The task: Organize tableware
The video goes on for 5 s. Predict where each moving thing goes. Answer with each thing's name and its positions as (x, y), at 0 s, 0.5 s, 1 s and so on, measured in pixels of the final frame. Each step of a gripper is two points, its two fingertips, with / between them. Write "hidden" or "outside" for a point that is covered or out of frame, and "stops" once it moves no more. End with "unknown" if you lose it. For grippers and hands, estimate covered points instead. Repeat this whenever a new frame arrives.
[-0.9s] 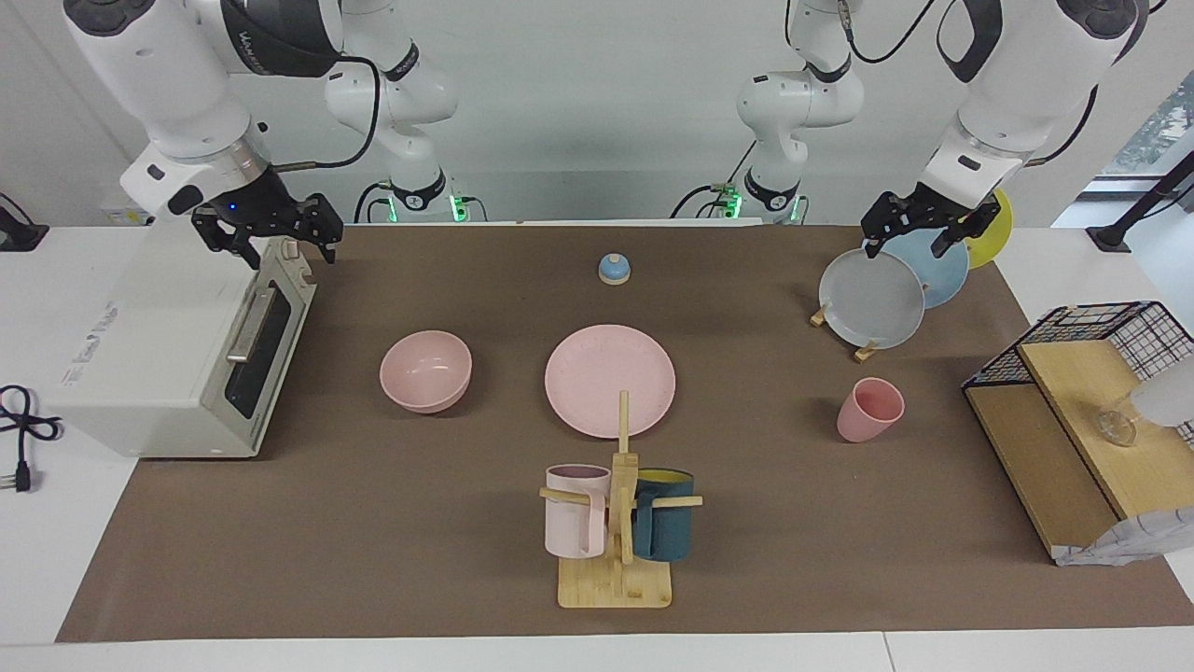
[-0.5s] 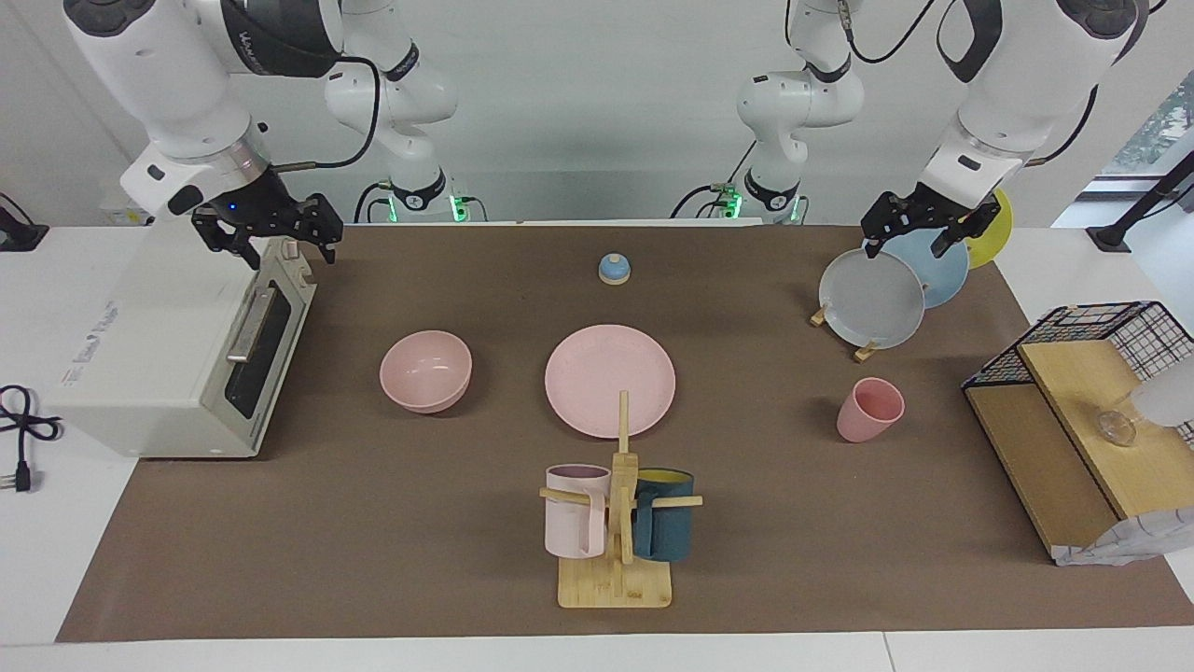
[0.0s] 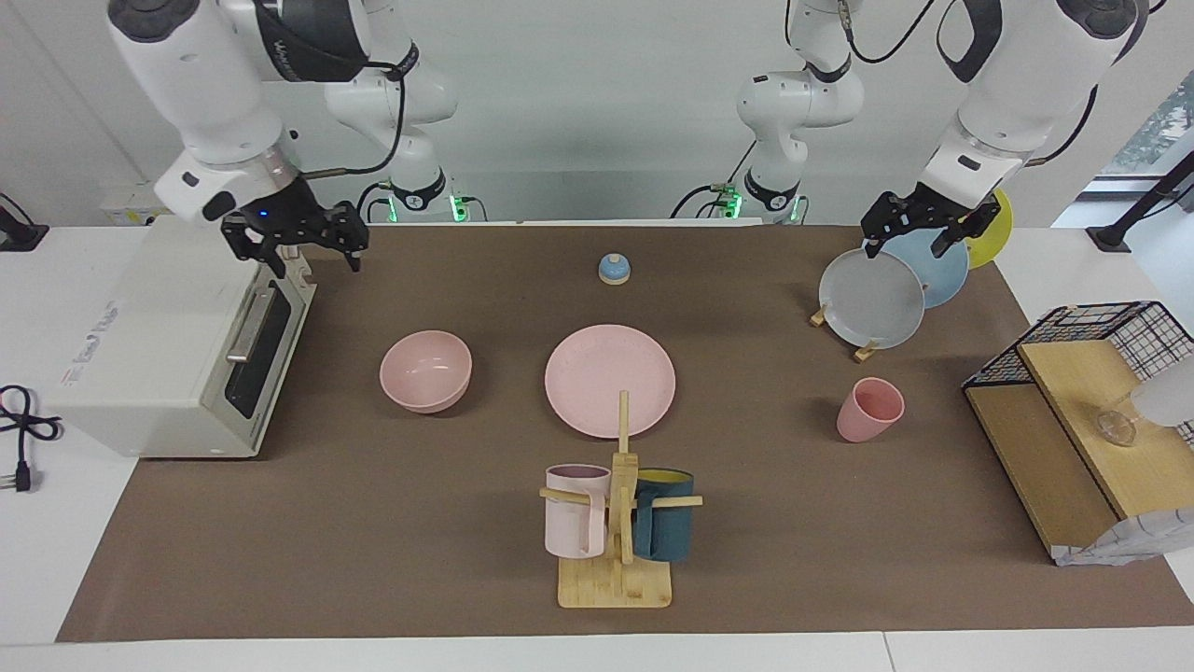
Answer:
pink bowl: (425, 371) (425, 371) (425, 371) (431, 372) (523, 339) (619, 368) stops
robot's left gripper: (874, 254)/(935, 252) (874, 253)/(935, 252) (869, 252)/(931, 251) (869, 252)/(930, 251) (873, 254)/(934, 253) (873, 290)/(934, 289) (841, 394)/(895, 392) (840, 405)/(892, 401) (829, 411)/(876, 405) (845, 412)/(851, 411) (850, 397)/(853, 396)
robot's right gripper: (386, 319)/(450, 311) (457, 372)/(511, 362) (457, 373)/(497, 364) (469, 372)/(472, 371) (566, 337)/(569, 336) (659, 370)/(661, 370) (656, 372)/(658, 372) (638, 372)/(670, 371) (434, 363)/(500, 357) (275, 310)/(344, 303) (258, 301)/(326, 294)

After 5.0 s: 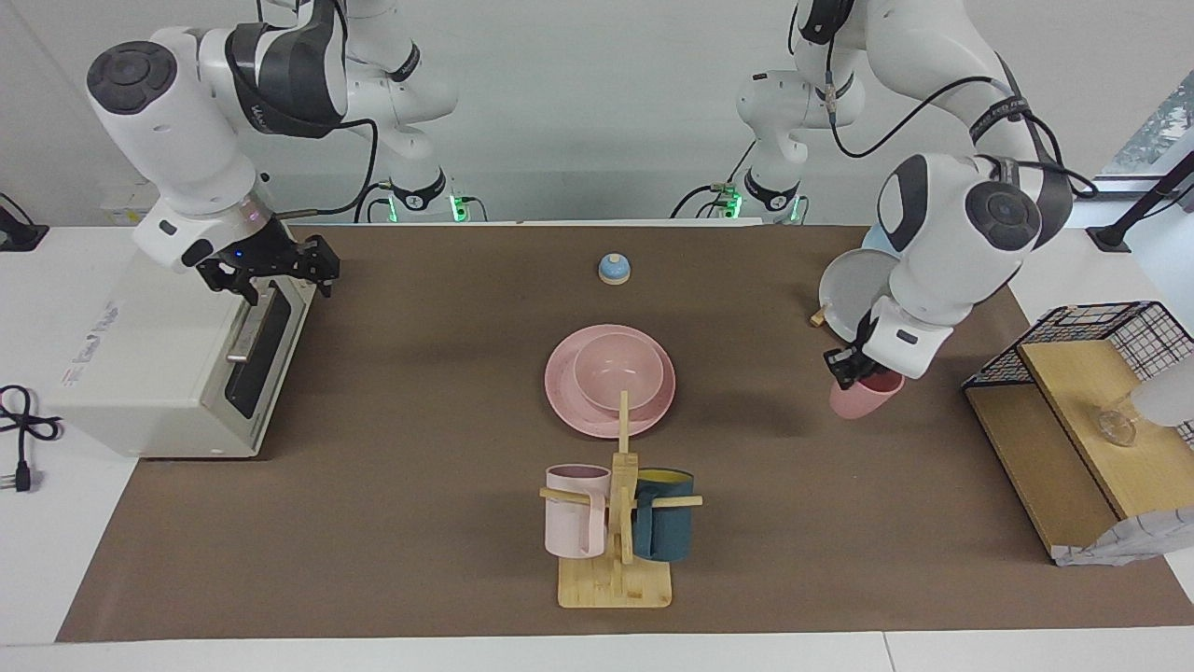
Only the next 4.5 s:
pink cup: (866, 386) (782, 343) (640, 343) (630, 361) (618, 369) stops
robot's left gripper: (848, 391)/(850, 391) (697, 330)/(700, 329) (614, 345)/(617, 344) (605, 372)/(607, 371) (593, 380)/(596, 379) (586, 386)/(621, 372) (704, 328)/(757, 308) (883, 274)/(941, 263) (876, 273)/(933, 264) (879, 245)/(939, 238)
robot's right gripper: (257, 300)/(325, 293) (250, 299)/(317, 293) (262, 300)/(328, 292) (263, 300)/(329, 292) (263, 300)/(330, 292) (268, 301)/(334, 292) (268, 293)/(335, 286) (272, 273)/(339, 268) stops

